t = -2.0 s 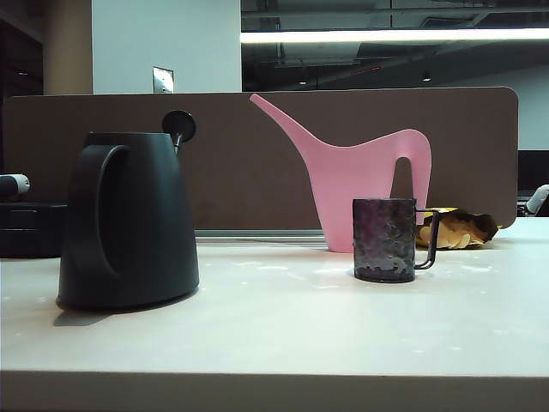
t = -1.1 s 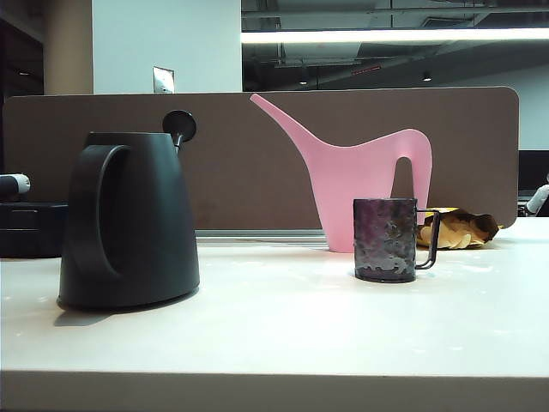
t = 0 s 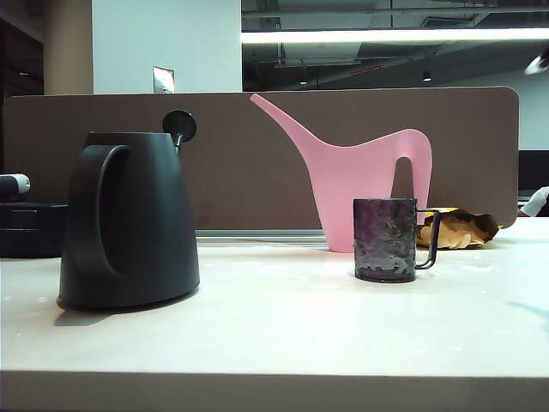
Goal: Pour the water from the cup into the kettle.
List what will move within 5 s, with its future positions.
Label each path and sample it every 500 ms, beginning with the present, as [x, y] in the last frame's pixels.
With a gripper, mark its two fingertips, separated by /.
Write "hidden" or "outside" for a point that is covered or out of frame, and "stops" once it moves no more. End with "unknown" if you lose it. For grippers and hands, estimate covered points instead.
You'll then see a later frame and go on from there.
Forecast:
textured dark glass mug: [389, 239] [389, 239] [389, 239] [388, 239] [387, 237] [393, 225] [393, 141] [338, 27] [270, 3] [223, 46] [192, 76]
robot's right gripper: [535, 62]/outside [454, 157]/[506, 181] [430, 216]/[481, 234] [418, 226]/[462, 239] [427, 238]/[432, 239] [420, 226]/[423, 227] [427, 138]/[429, 138] [367, 15]/[369, 16] outside [231, 38]/[233, 36] [199, 35]/[200, 33]

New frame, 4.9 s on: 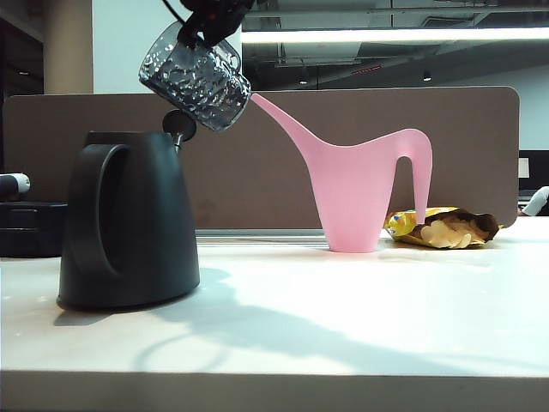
textured dark glass mug: [196, 76] [182, 76] [166, 76] [168, 90] [173, 89] [157, 92] [149, 95] [160, 94] [164, 94] [166, 93] [178, 57]
robot's right gripper: [204, 36]/[205, 34] [180, 30]/[181, 28] [164, 24]/[165, 21] [155, 44]/[155, 41] [153, 39]/[153, 36] [131, 26]/[131, 22] [122, 42]/[122, 38] [136, 44]/[135, 41] [140, 45]/[139, 42] [142, 45]/[141, 42] outside

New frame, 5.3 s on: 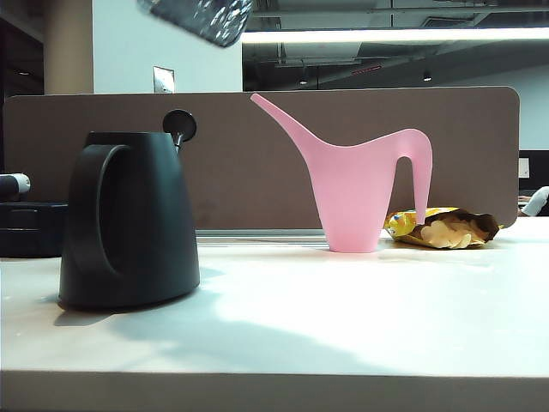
textured dark glass mug: [197, 0] hidden [335, 5] [362, 70] [375, 139] [367, 199] [370, 228] [374, 238] stops
robot's right gripper: outside outside outside [396, 73]/[399, 74] [410, 150]/[413, 150] [401, 196]/[404, 197] [406, 229]/[409, 230] [404, 240]/[424, 244] [411, 226]/[430, 229] [461, 151]/[463, 151] outside

